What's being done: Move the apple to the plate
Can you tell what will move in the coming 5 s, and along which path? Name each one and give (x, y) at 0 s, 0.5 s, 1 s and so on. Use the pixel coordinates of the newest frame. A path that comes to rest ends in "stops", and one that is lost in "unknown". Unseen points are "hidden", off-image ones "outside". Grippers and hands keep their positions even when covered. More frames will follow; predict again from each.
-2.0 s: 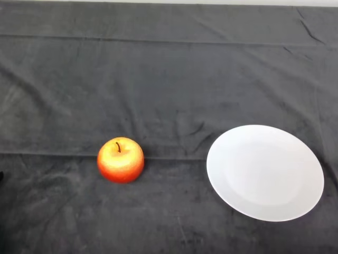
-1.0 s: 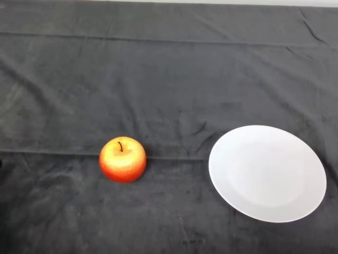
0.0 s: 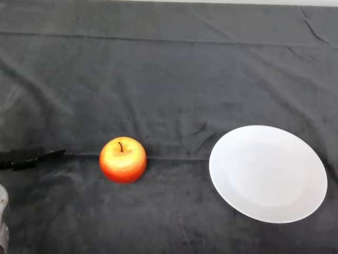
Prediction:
red and yellow apple: (122, 160) (122, 160) (137, 160) (138, 160) (138, 160) (138, 160) (140, 160) (142, 154) (143, 151) (157, 145) (166, 147)
robot's left hand: (16, 124) (26, 121) (86, 135) (117, 164) (123, 167) (128, 166) (138, 157) (149, 153) (151, 153) (167, 159) (176, 161)

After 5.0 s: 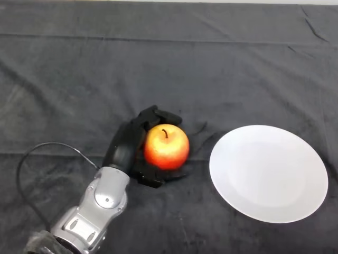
red and yellow apple: (166, 147) (205, 144) (224, 147) (247, 154) (268, 168) (271, 171) (269, 170) stops
robot's left hand: (176, 161) (212, 161) (234, 164) (256, 173) (276, 187) (275, 159) (263, 140) (194, 75) (89, 33) outside outside

